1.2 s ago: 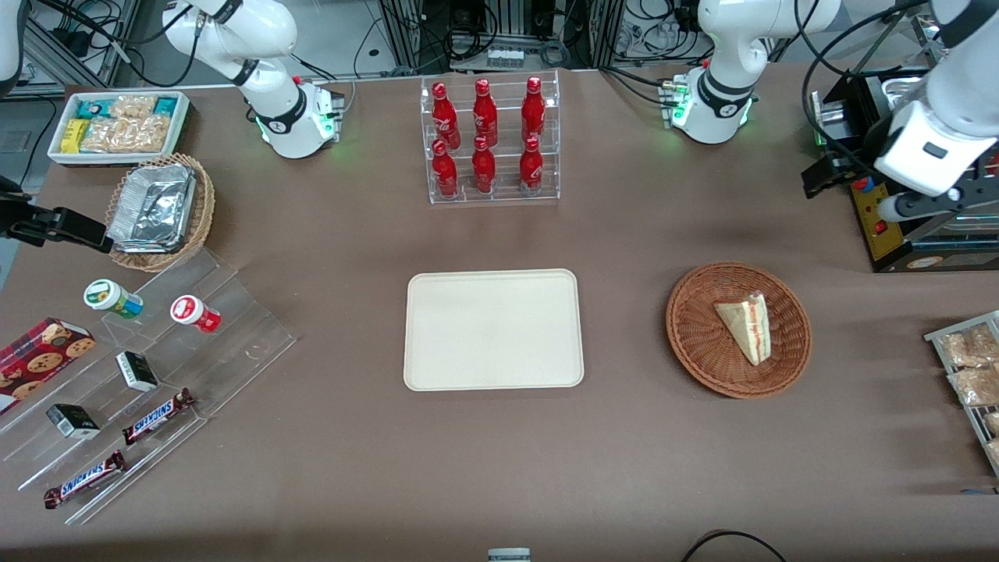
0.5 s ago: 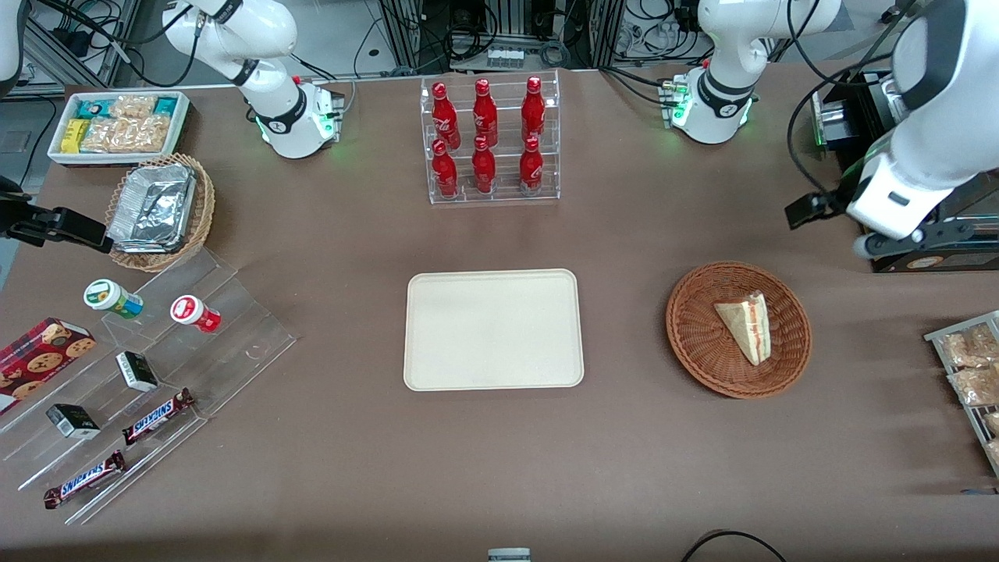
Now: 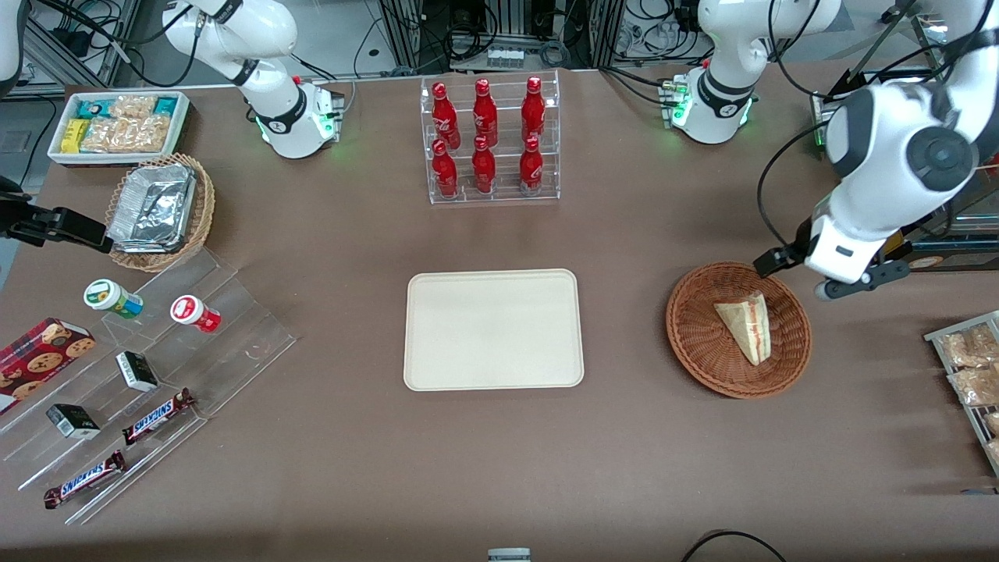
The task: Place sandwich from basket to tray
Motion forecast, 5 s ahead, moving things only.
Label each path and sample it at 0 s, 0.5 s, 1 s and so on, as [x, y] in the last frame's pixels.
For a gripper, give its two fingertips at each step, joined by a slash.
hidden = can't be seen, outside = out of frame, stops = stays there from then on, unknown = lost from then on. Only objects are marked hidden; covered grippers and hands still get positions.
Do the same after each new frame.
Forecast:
wrapped triangular sandwich: [746, 326] [746, 326] [746, 326] [747, 327] [738, 326] [692, 317] [647, 308] [587, 306] [536, 312] [527, 320] [529, 323]
gripper: [762, 273]/[808, 258] [744, 302]/[784, 285] [740, 316]/[778, 299] [737, 316]/[765, 301] [745, 314]/[756, 308] [740, 305]/[747, 302] [661, 282]/[669, 281] [580, 278]/[589, 277] [532, 289]/[540, 288] [526, 303]/[534, 302] [524, 306]/[539, 305]

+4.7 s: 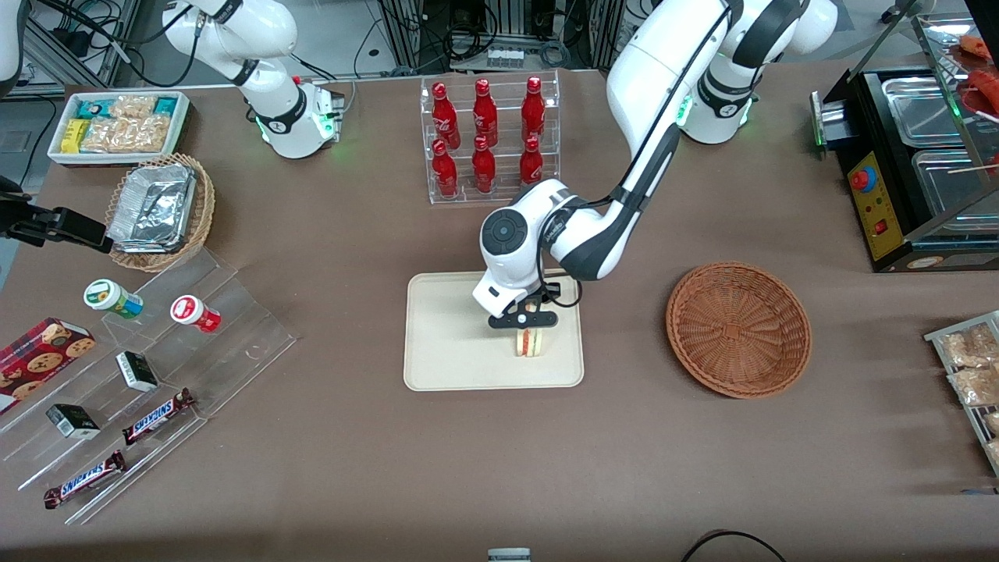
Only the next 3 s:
gripper: [528, 305]/[535, 305] [517, 307]/[545, 304] [509, 308]/[550, 304] [521, 311]/[566, 303] [589, 334]/[636, 317] [666, 319]/[716, 304] [738, 248]/[795, 243]

